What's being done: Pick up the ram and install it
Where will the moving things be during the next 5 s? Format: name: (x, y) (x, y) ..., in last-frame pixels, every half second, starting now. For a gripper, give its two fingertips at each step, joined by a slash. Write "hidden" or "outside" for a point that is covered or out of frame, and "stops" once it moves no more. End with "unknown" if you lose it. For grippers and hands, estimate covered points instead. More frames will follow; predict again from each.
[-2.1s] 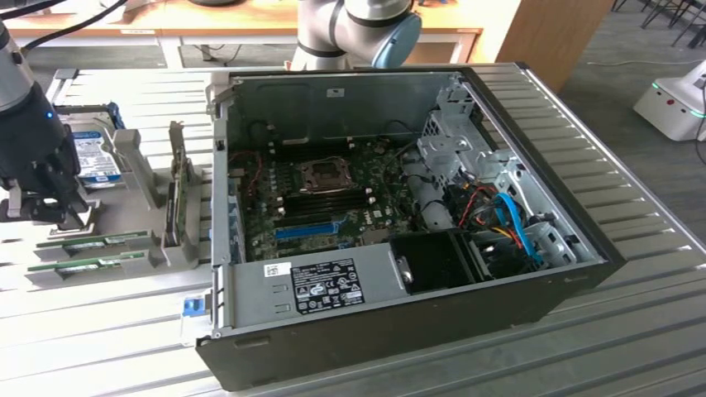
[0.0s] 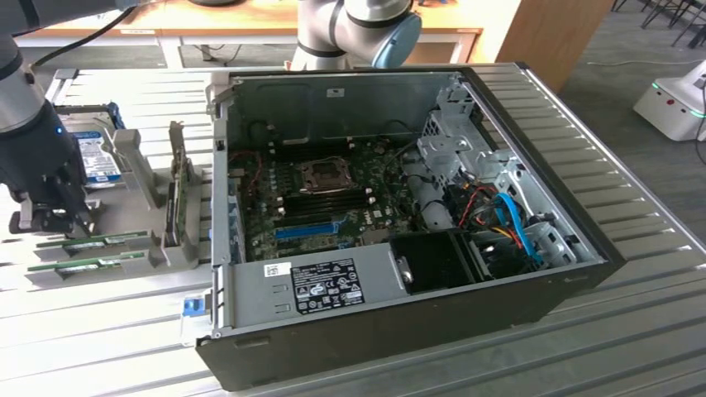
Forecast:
black robot gripper: (69, 237)/(73, 229) (72, 239)/(75, 232) (74, 242)/(77, 234) (76, 244)/(79, 236) (77, 244)/(80, 237) (78, 245)/(81, 238) (78, 246)/(82, 239) (78, 248)/(81, 240) stops

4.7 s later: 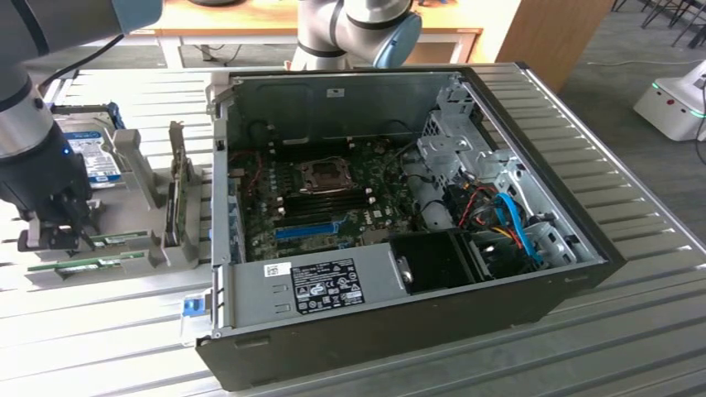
black robot gripper: (77, 251)/(81, 244) (79, 253)/(82, 245) (80, 254)/(84, 247) (82, 256)/(85, 248) (83, 257)/(86, 249) (84, 259)/(88, 251) (85, 260)/(88, 252) (84, 262)/(88, 254) stops

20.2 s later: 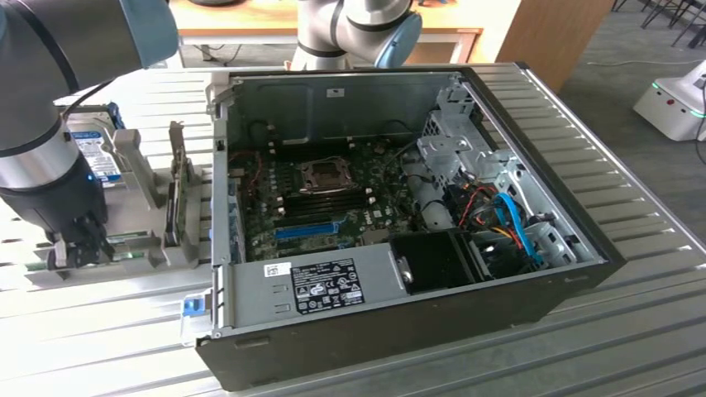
green RAM stick: (85, 261) (83, 259) (79, 255) (74, 250) (71, 246) (68, 242) (65, 239) (63, 237) (61, 234) (60, 231) (58, 228)
black robot gripper: (93, 261)/(94, 258) (90, 258)/(91, 255) (87, 254)/(88, 250) (82, 248)/(83, 245) (79, 245)/(80, 241) (77, 241)/(78, 237) (74, 237)/(75, 234) (72, 234)/(73, 230) (70, 231)/(71, 228) (68, 229)/(69, 225) (66, 226)/(67, 222)

